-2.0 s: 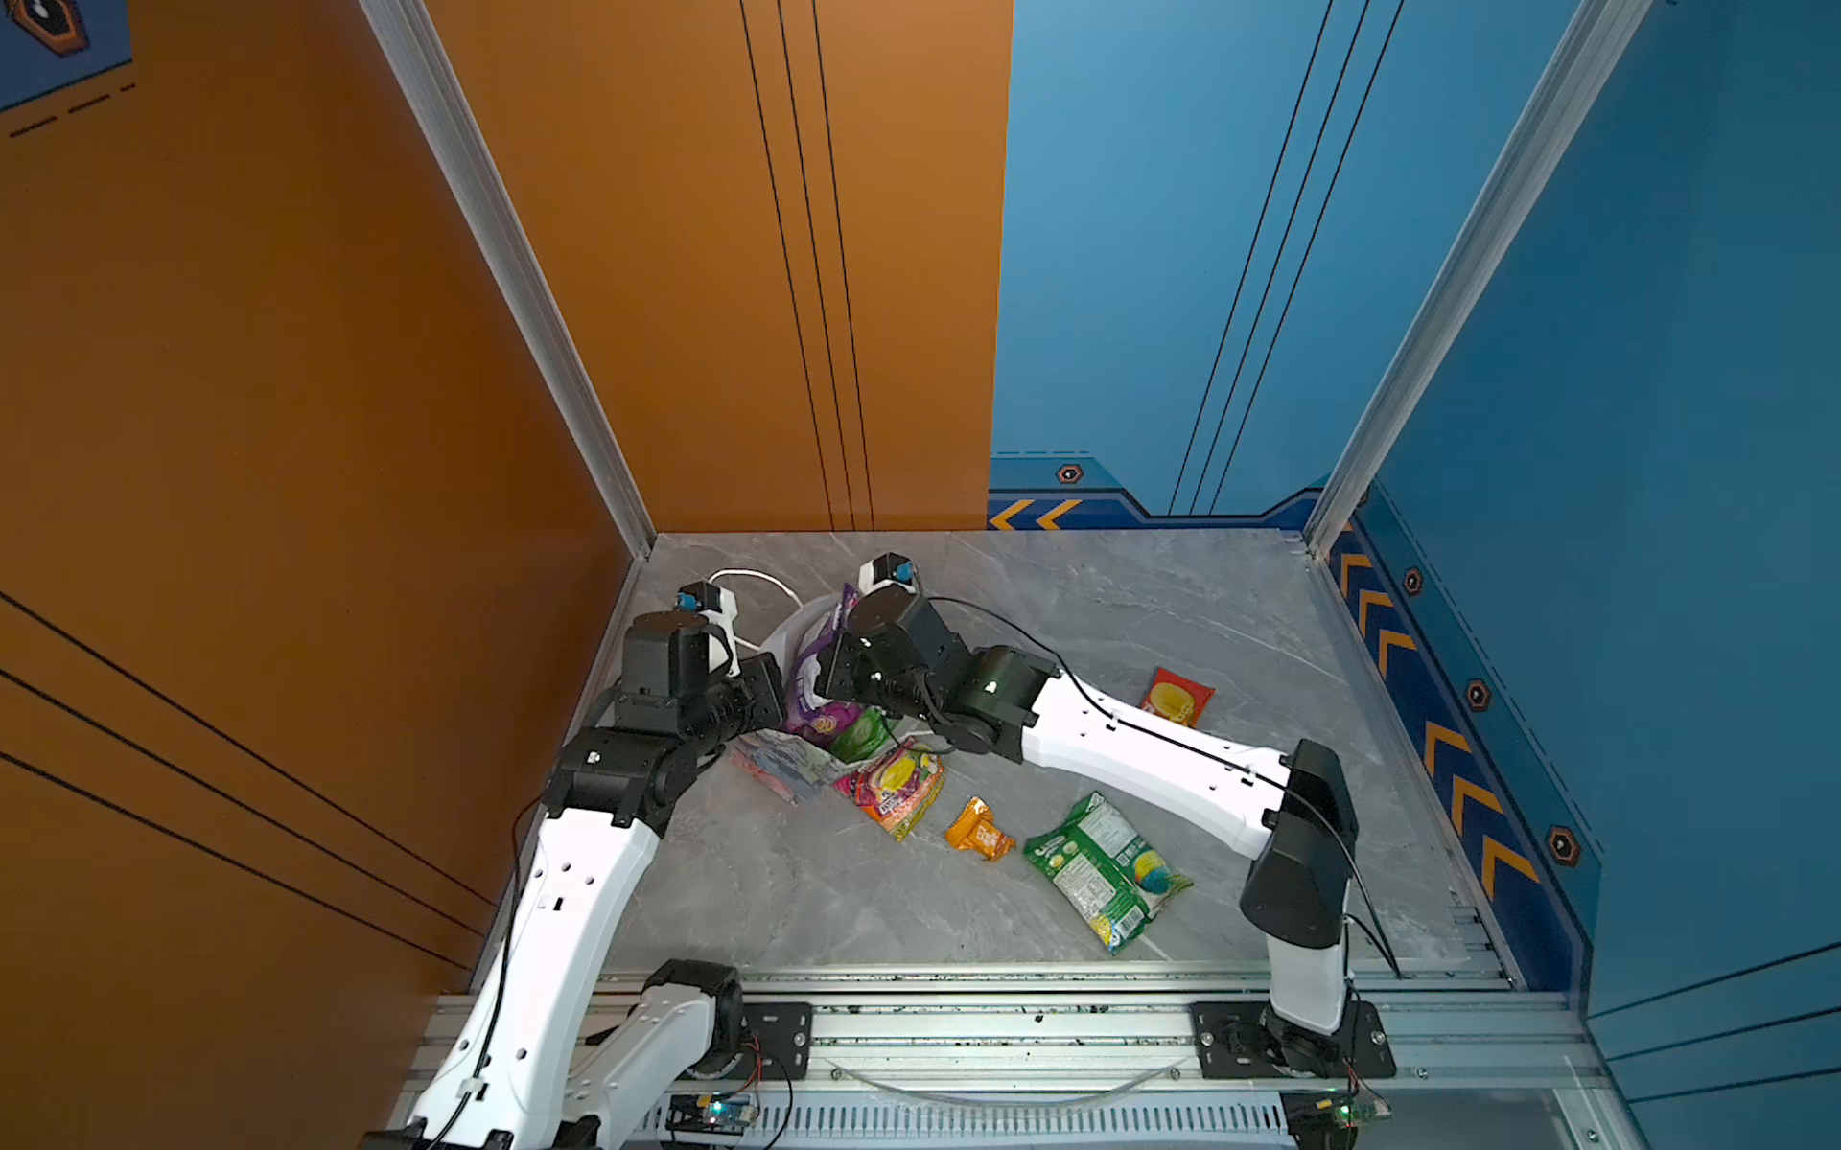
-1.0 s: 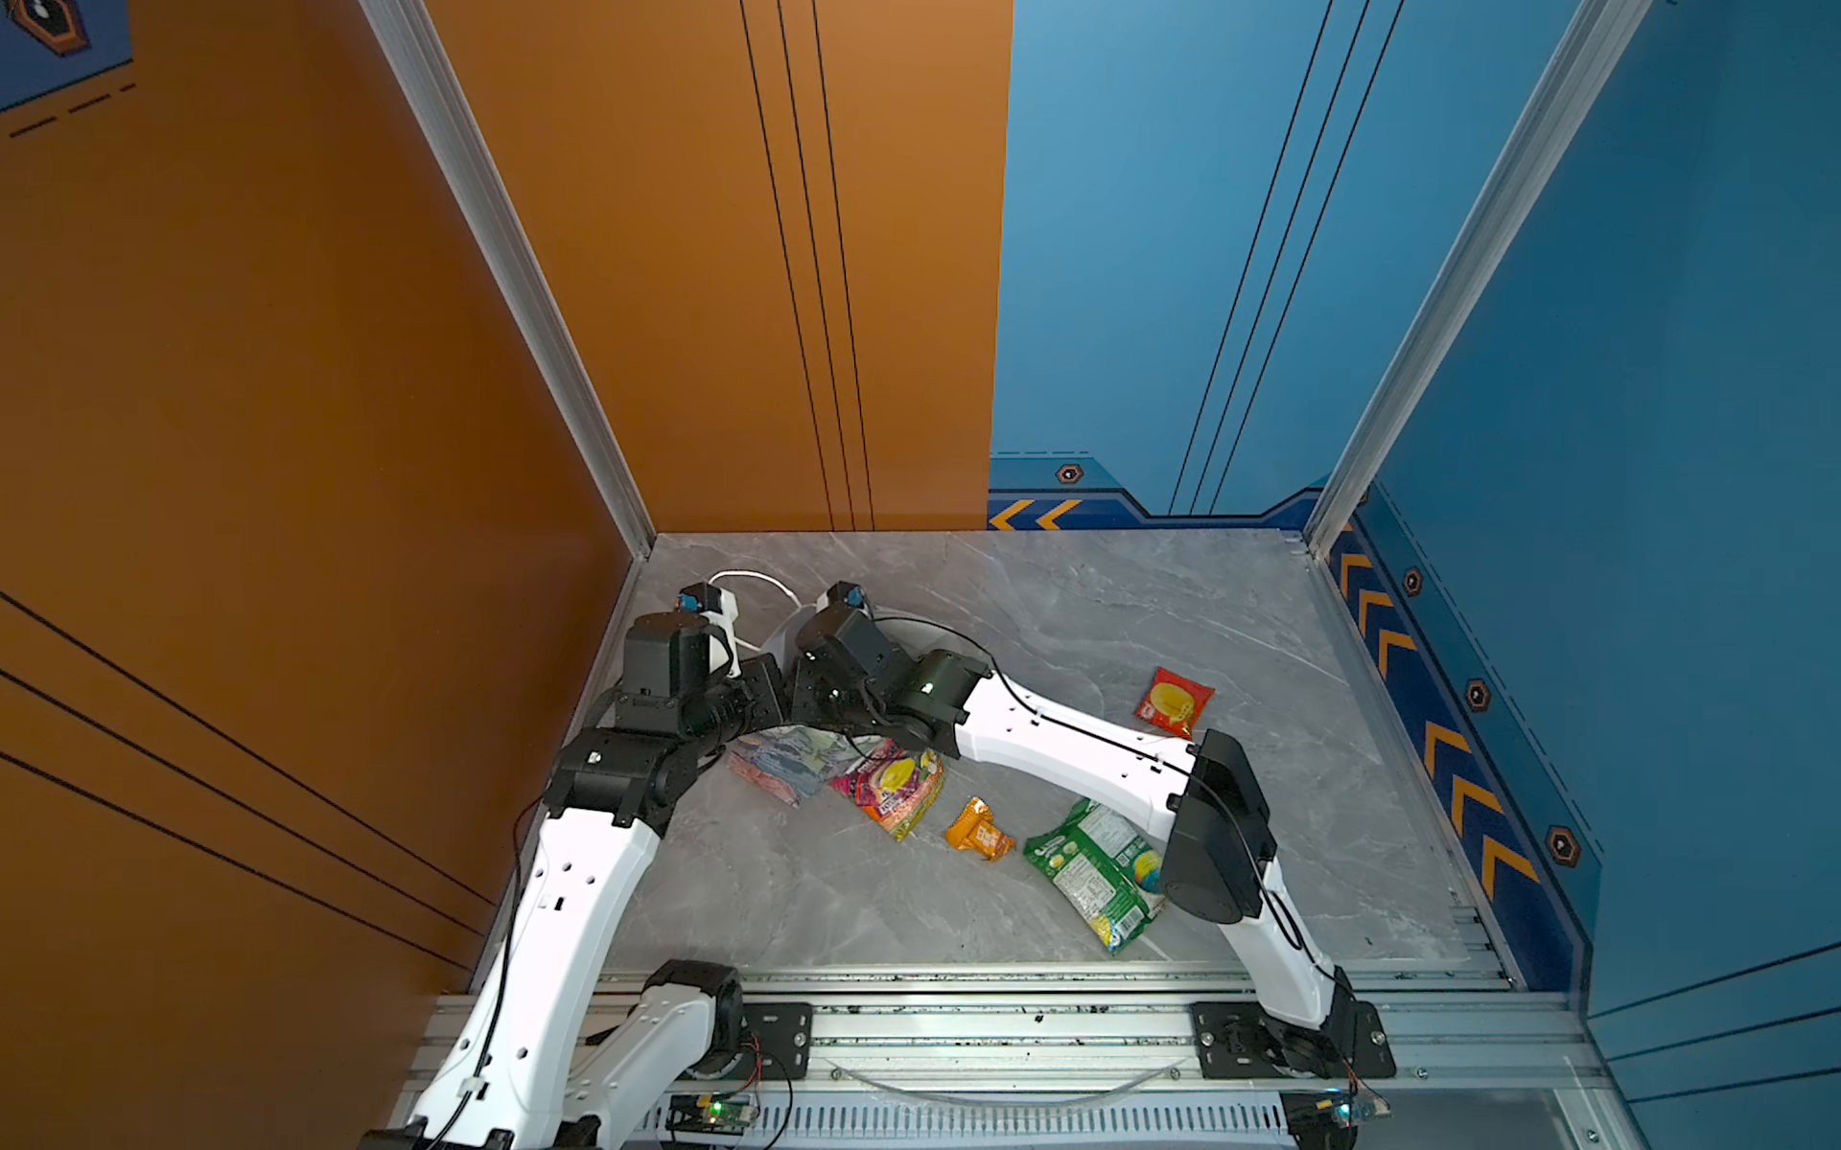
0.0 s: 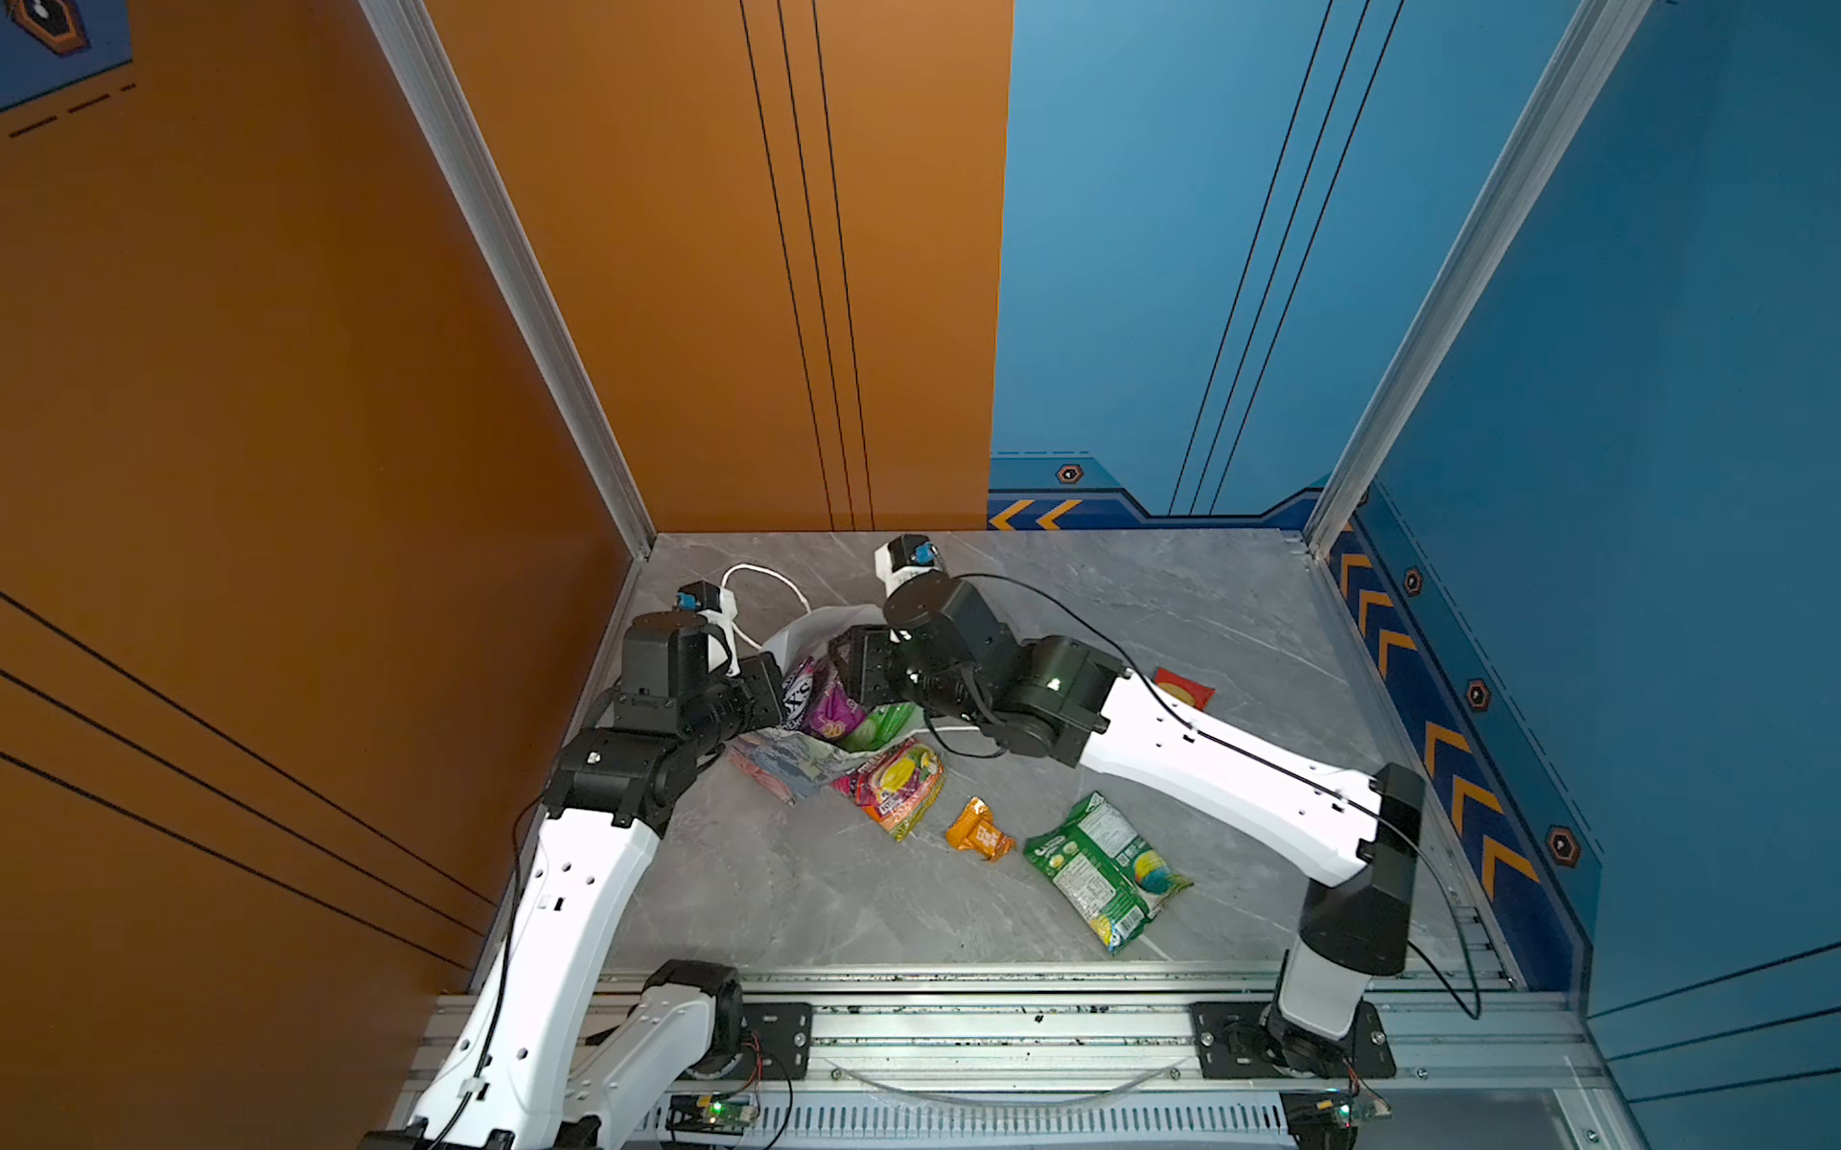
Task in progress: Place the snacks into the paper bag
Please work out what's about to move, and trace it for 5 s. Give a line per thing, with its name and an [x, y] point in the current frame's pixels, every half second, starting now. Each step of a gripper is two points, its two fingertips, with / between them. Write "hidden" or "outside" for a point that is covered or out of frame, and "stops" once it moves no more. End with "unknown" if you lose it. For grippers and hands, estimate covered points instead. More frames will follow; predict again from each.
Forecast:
large green snack packet: [1108, 871] [1108, 871] [1107, 871] [1104, 870] [1099, 860] [1116, 834] [1122, 834] [1122, 834] [1118, 838] [1076, 816] [1085, 736]
robot's right gripper: [831, 648]/[869, 646] [996, 664]/[1034, 665] [1097, 759]/[1145, 775] [1112, 869]/[1164, 891] [1052, 880]/[1110, 894] [1106, 826]/[1165, 839] [1048, 795]/[1115, 788] [1049, 803]/[1100, 789] [1085, 793]/[1088, 793] [1091, 743]/[1093, 742] [1103, 673]/[1105, 674]

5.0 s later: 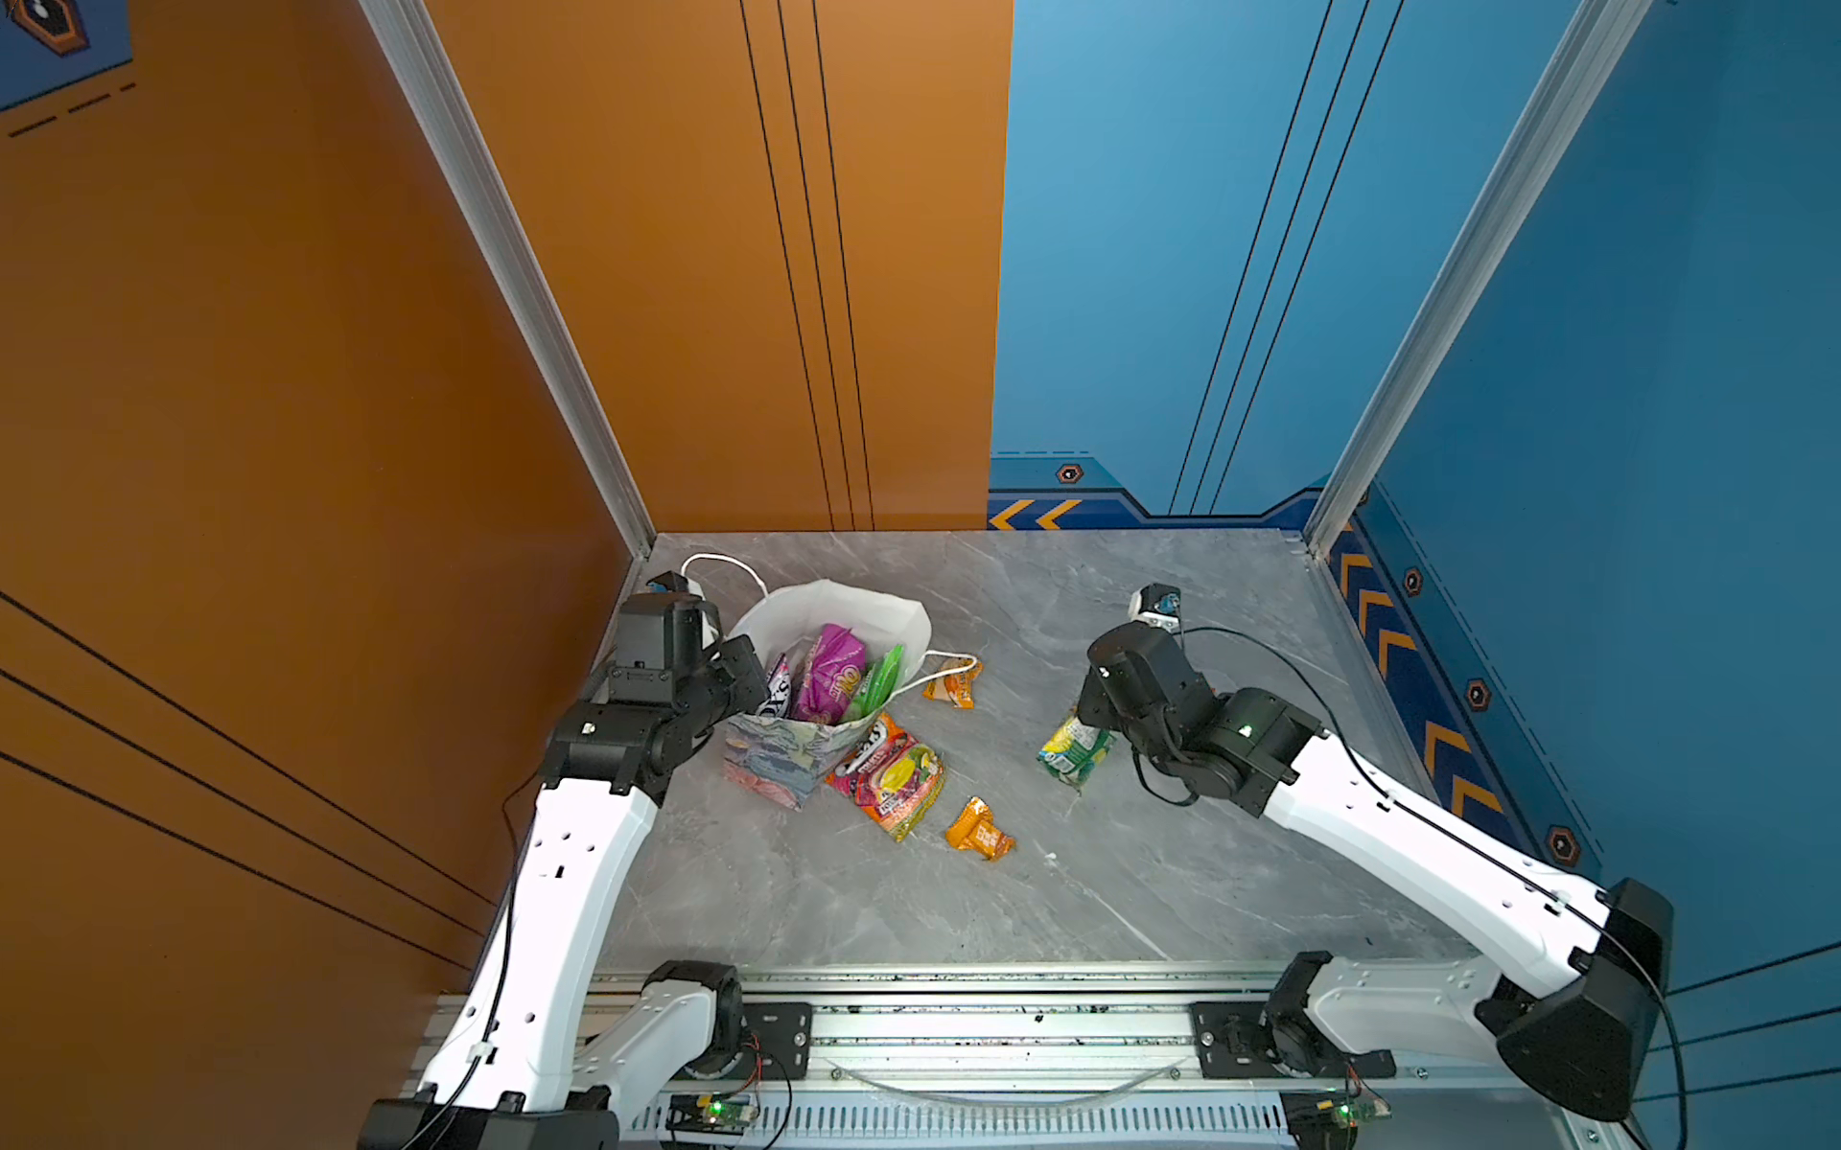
patterned paper bag: [817, 687] [782, 681] [785, 684] [785, 691] [779, 701] [770, 707] [766, 707] stops
purple snack packet: [828, 676] [791, 670] [793, 672] [797, 676] hidden hidden hidden hidden hidden [785, 693] [777, 691]
large green snack packet: [1085, 736] [1030, 598] [914, 536] [830, 560] [799, 623] [768, 659] [746, 668] [738, 679] [735, 684] stops
robot's left gripper: [746, 665]/[747, 665] [722, 681]/[723, 680] [722, 682]/[723, 681] [732, 680]/[733, 679] [737, 680]/[738, 680] [720, 691]/[721, 690] [704, 695]/[704, 694] stops
robot's right gripper: [1103, 673]/[1105, 674] [1051, 548]/[1053, 548] [922, 467]/[924, 467] [822, 509]/[824, 509] [782, 567]/[784, 567] [761, 616]/[763, 616] [730, 634]/[731, 633] [716, 661]/[718, 661] [714, 662]/[716, 662] [722, 652]/[753, 637] [809, 638]/[851, 626]

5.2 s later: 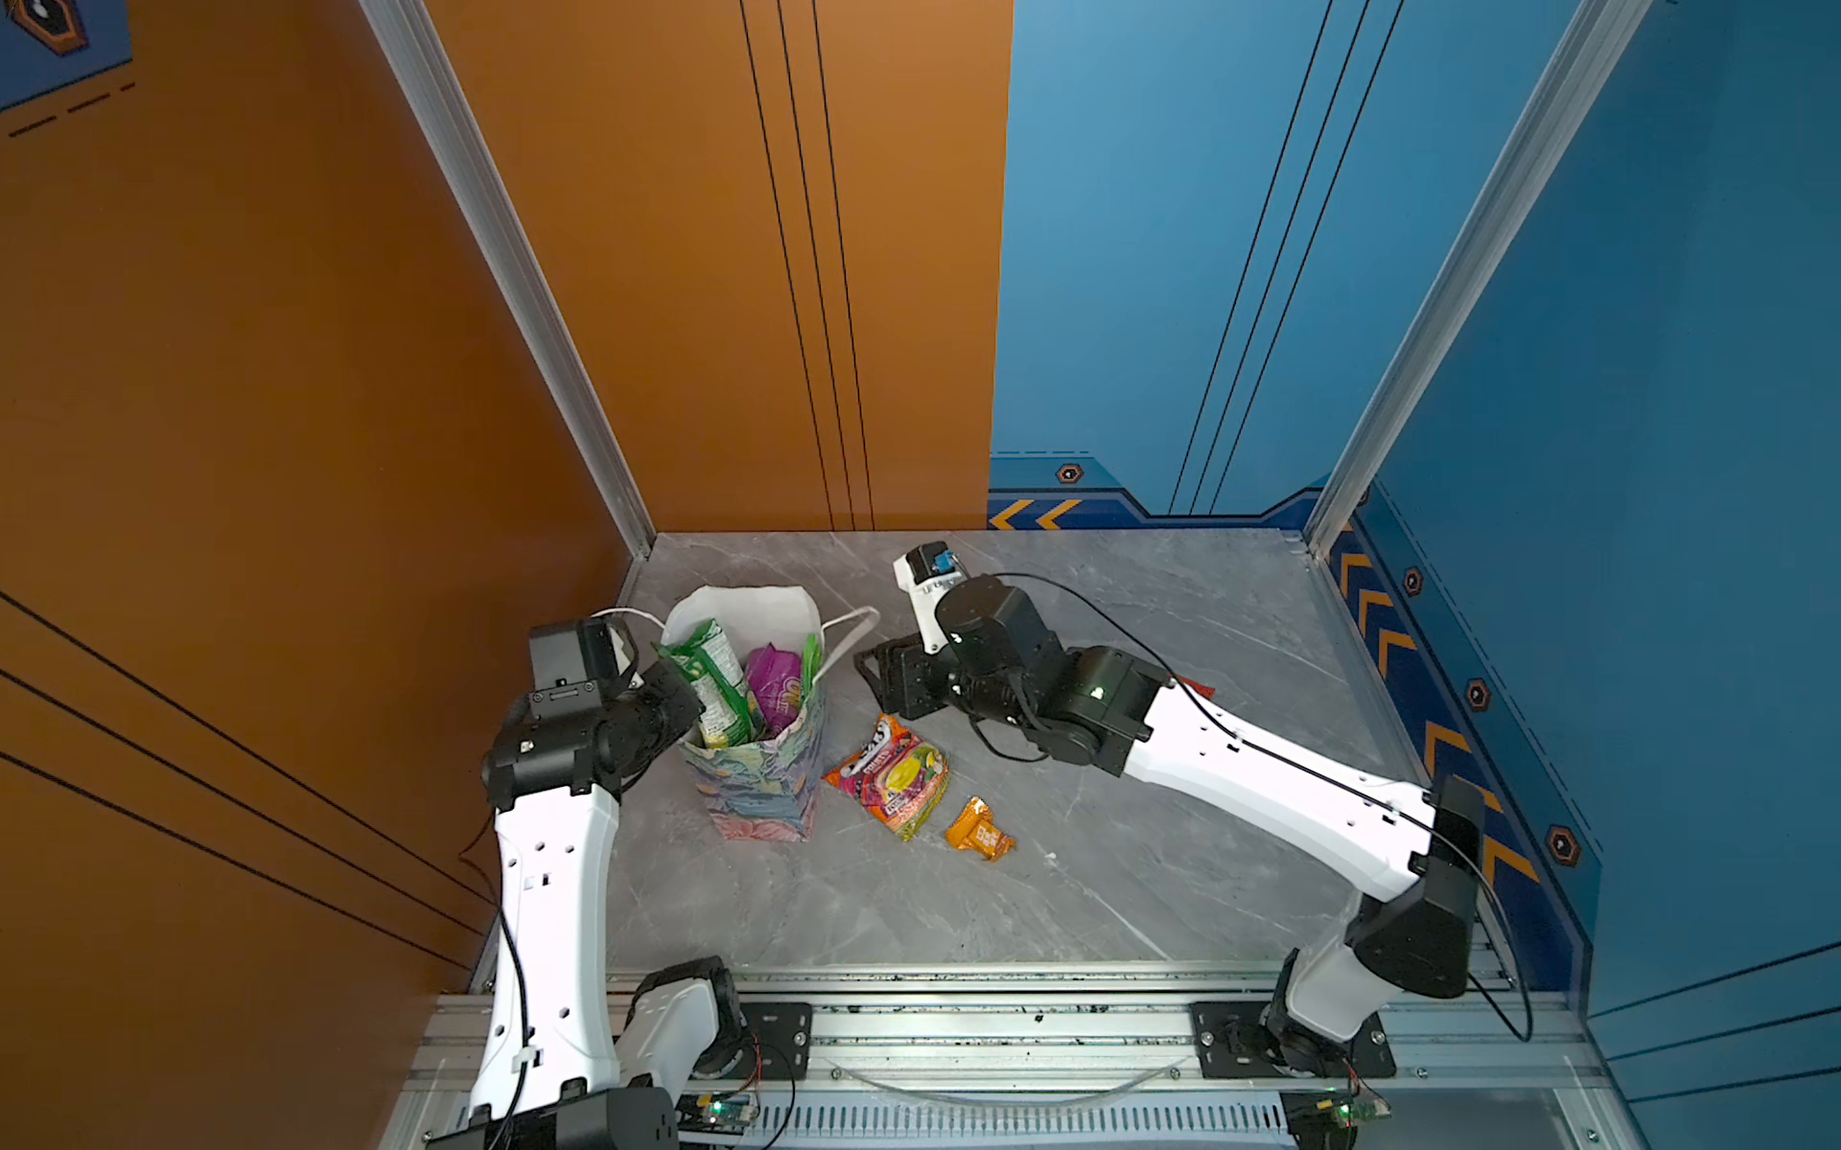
patterned paper bag: [748, 707] [739, 707] [739, 707] [739, 707] [739, 707] [739, 707] [739, 707] [739, 707] [762, 700] [800, 686] [834, 668]
purple snack packet: [771, 690] [759, 690] [759, 690] [759, 690] [759, 690] [759, 690] [759, 690] [759, 690] [782, 689] [820, 680] [846, 658]
large green snack packet: [713, 690] [701, 699] [699, 699] [699, 699] [699, 699] [699, 699] [699, 699] [699, 699] [732, 684] [784, 661] [846, 639]
pink and orange candy packet: [892, 773] [892, 773] [894, 775] [905, 778] [933, 774] [939, 772] [941, 771] [957, 764] [980, 753] [1008, 740] [1045, 708]
robot's left gripper: [686, 703]/[687, 702] [672, 714]/[672, 714] [671, 714]/[672, 713] [670, 714]/[671, 713] [669, 714]/[670, 713] [669, 713]/[670, 712] [670, 713]/[671, 712] [670, 712]/[671, 712] [676, 709]/[677, 708] [755, 666]/[756, 665] [788, 638]/[788, 638]
robot's right gripper: [857, 660]/[904, 645] [913, 725]/[972, 707] [874, 742]/[932, 717] [891, 735]/[939, 718] [981, 744]/[1028, 740] [934, 730]/[983, 724] [942, 751]/[980, 741] [978, 753]/[985, 752] [1010, 749]/[1011, 749] [1028, 725]/[1029, 726] [1064, 695]/[1065, 695]

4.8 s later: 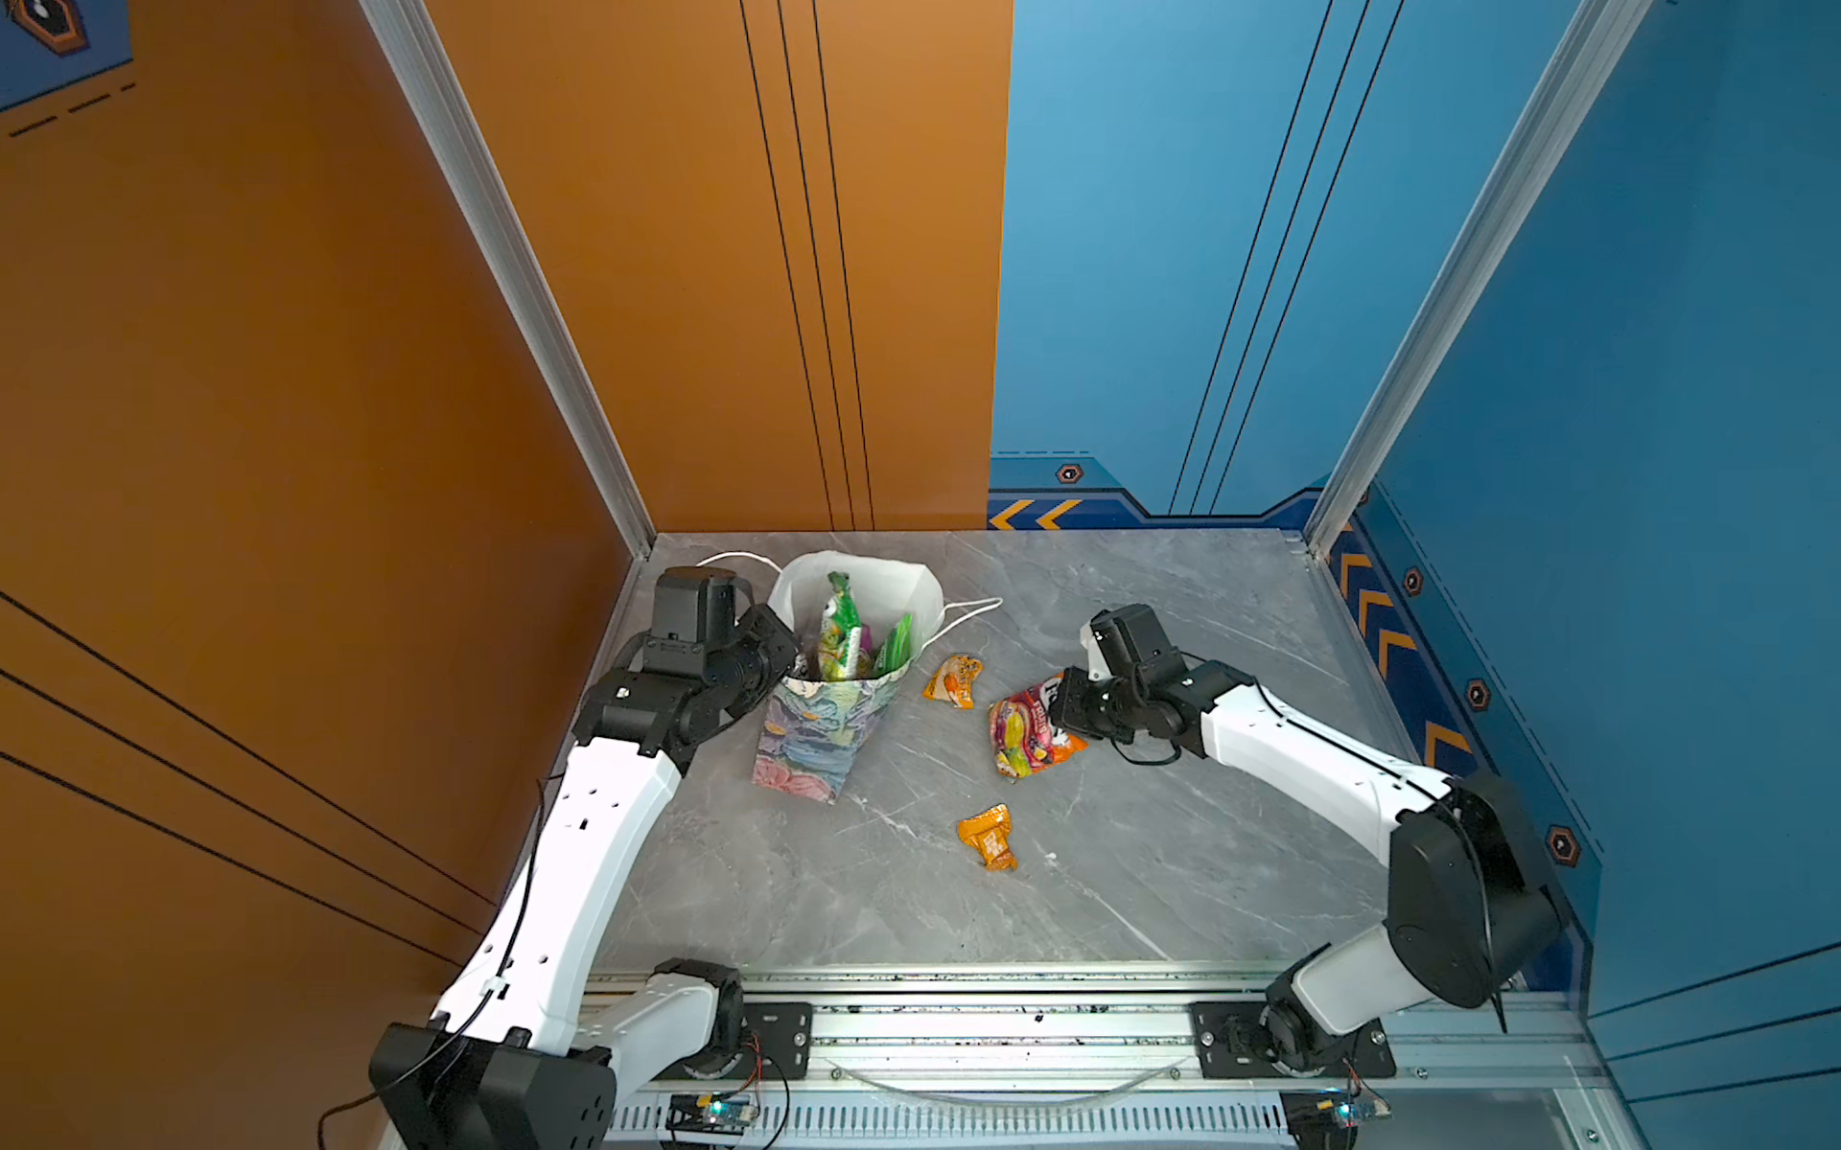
patterned paper bag: [843, 667] [821, 669] [815, 674] [817, 681] [817, 696] stops
purple snack packet: [863, 658] [820, 658] [809, 663] [814, 670] [823, 684] [817, 684] hidden hidden hidden hidden hidden
large green snack packet: [840, 635] [854, 645] [855, 649] [857, 661] [863, 693] [860, 696] stops
pink and orange candy packet: [1036, 724] [1059, 684] [1038, 605] [978, 538] [889, 555] [854, 612] [830, 653] [811, 676] [800, 682] stops
robot's left gripper: [789, 641]/[790, 640] [763, 654]/[763, 654] [758, 664]/[759, 663] stops
robot's right gripper: [1049, 712]/[1051, 712] [1074, 681]/[1075, 681] [1057, 596]/[1058, 596] [996, 535]/[997, 535] [906, 556]/[908, 556] [869, 612]/[871, 612] [843, 652]/[845, 652] [804, 665]/[806, 665] [786, 669]/[787, 669] [774, 670]/[776, 670] [766, 663]/[797, 661]

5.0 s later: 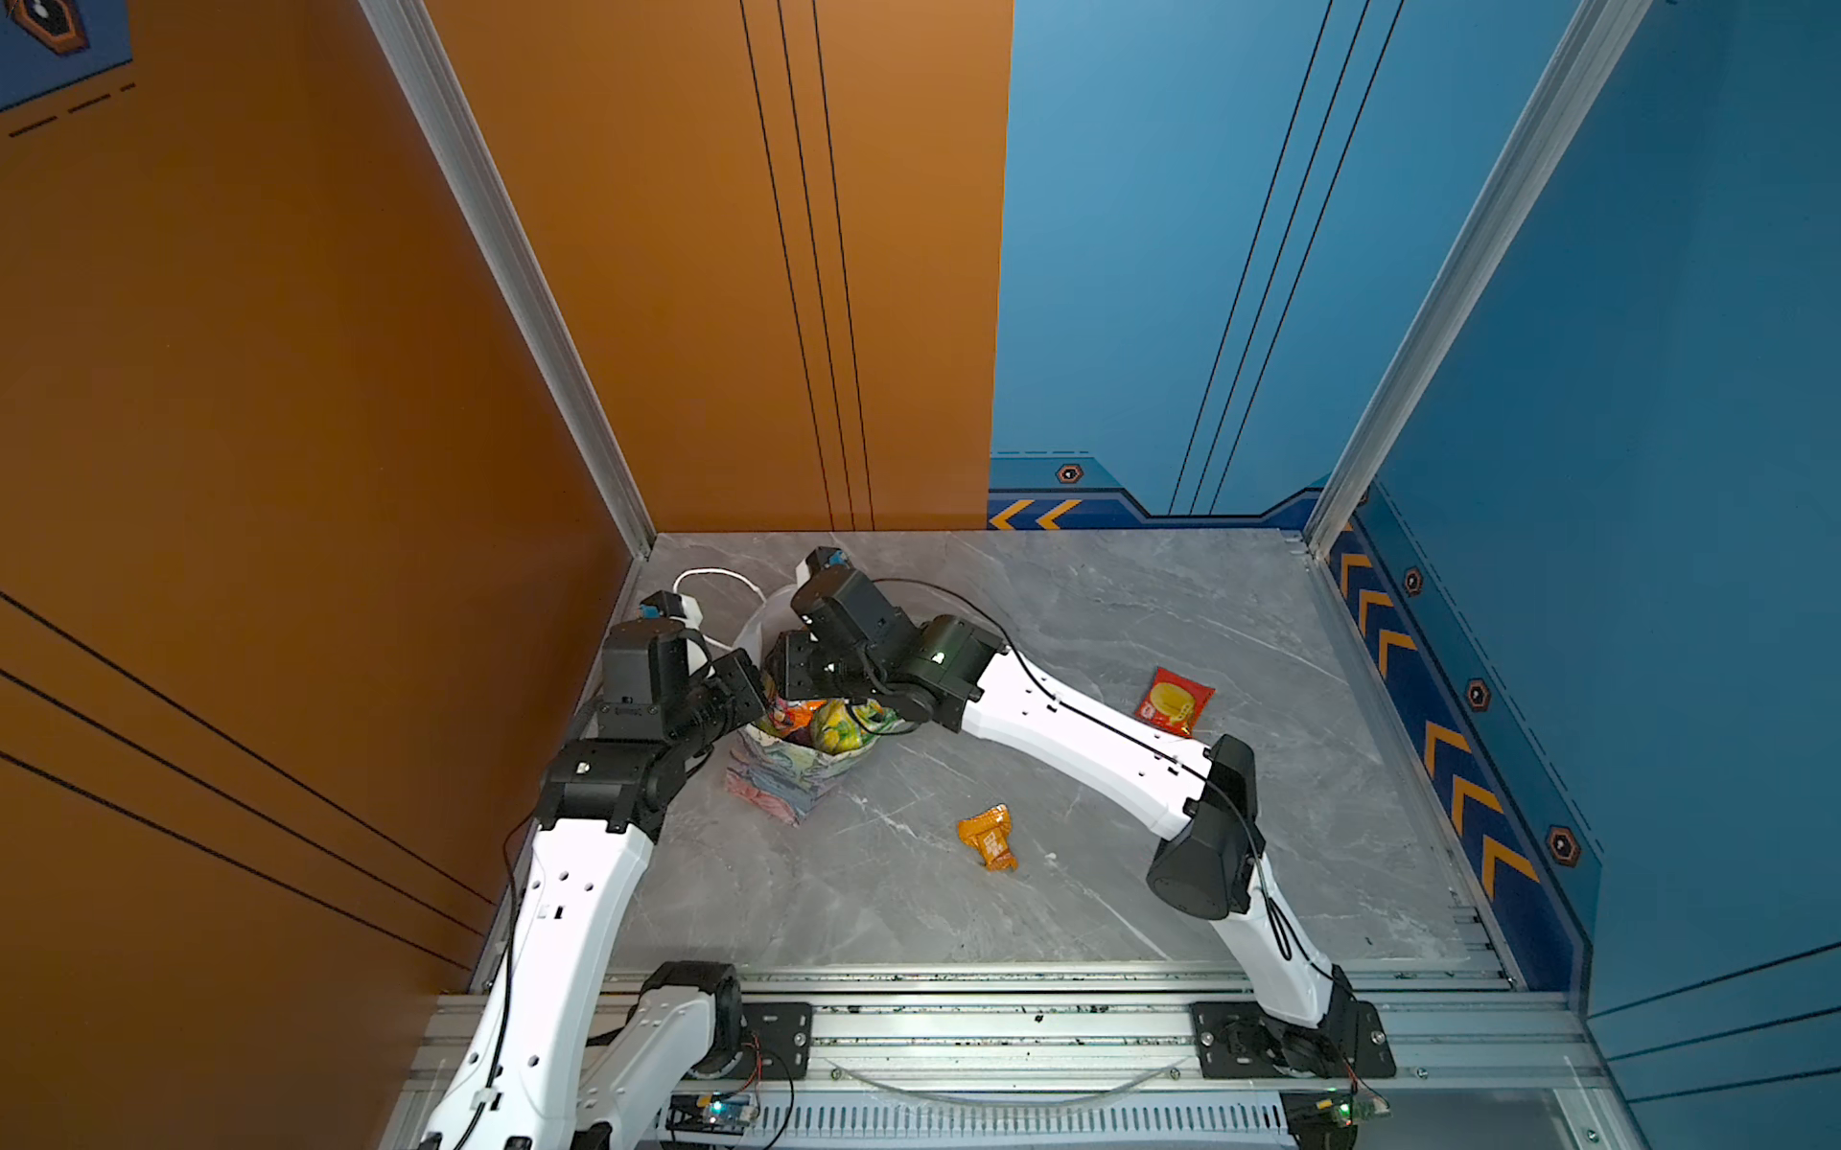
patterned paper bag: [805, 699] [800, 696] [782, 693] [777, 694] stops
purple snack packet: hidden [817, 673] [794, 673] stops
large green snack packet: [857, 710] [851, 701] [831, 676] [825, 674] [818, 673] stops
pink and orange candy packet: [791, 684] [785, 673] [759, 670] [754, 671] stops
red snack packet: [1174, 701] hidden [1174, 701] [1174, 701] [1174, 701] [1174, 701] [1169, 701] [1163, 698] [1154, 677] [1124, 619] [1080, 599]
robot's left gripper: [756, 672]/[757, 672] [745, 671]/[746, 670] [721, 682]/[721, 681] [711, 686]/[712, 685] stops
robot's right gripper: [766, 663]/[797, 661] [821, 622]/[871, 617] [994, 626]/[1045, 628] [1176, 649]/[1221, 674] [1198, 688]/[1239, 718] [1171, 694]/[1208, 717] [1168, 706]/[1189, 718] [1171, 712]/[1175, 715] [1164, 685]/[1166, 687] [1134, 623]/[1138, 625] [1098, 611]/[1102, 613]

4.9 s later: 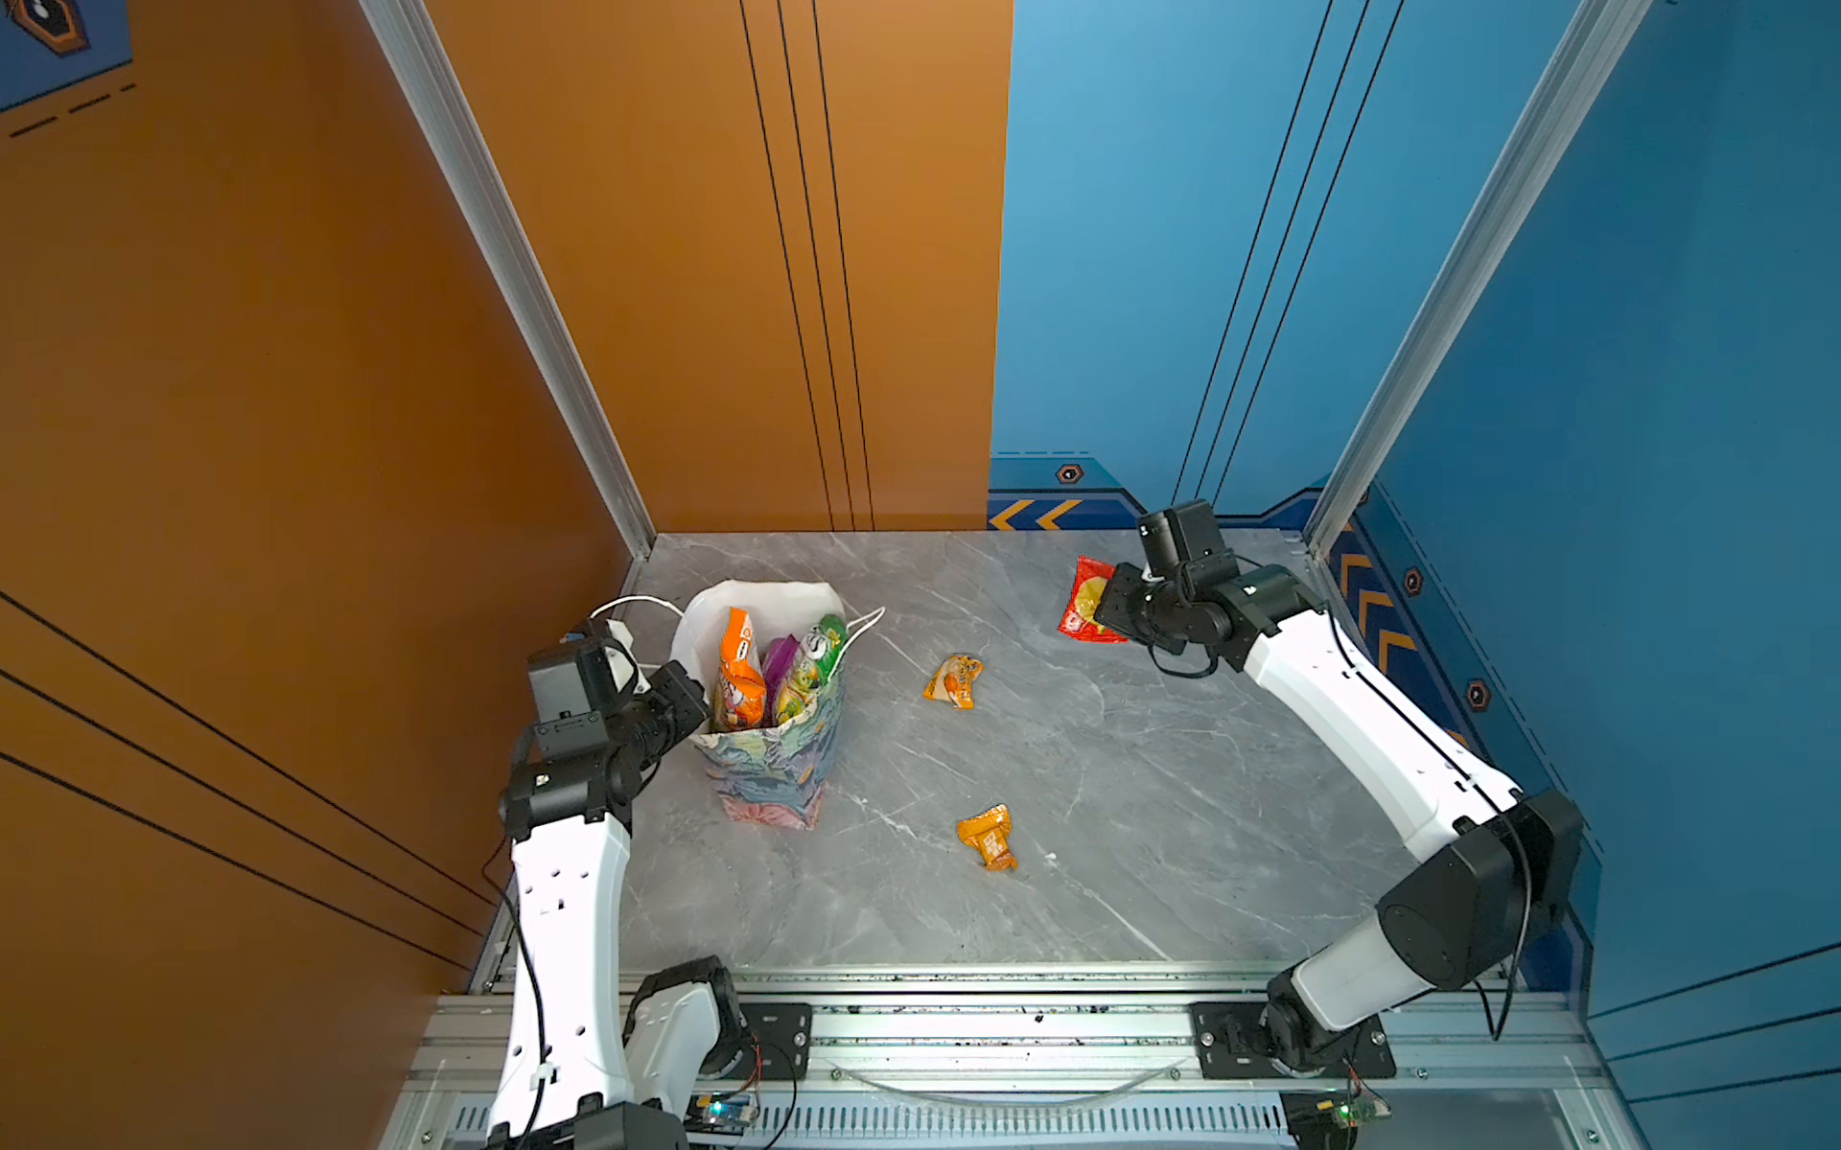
red snack packet: [1096, 601] [1016, 592] [857, 587] [800, 640] [780, 658] [782, 655] [789, 653] [791, 651] [771, 647] stops
robot's right gripper: [1108, 609]/[1111, 610] [1024, 599]/[1028, 600] [876, 590]/[880, 590] [803, 650]/[807, 649] [811, 653]/[815, 651] [803, 659]/[831, 647] [800, 652]/[846, 636] [806, 622]/[859, 612] [889, 631]/[947, 622] [955, 653]/[1014, 651] [1076, 747]/[1134, 749]

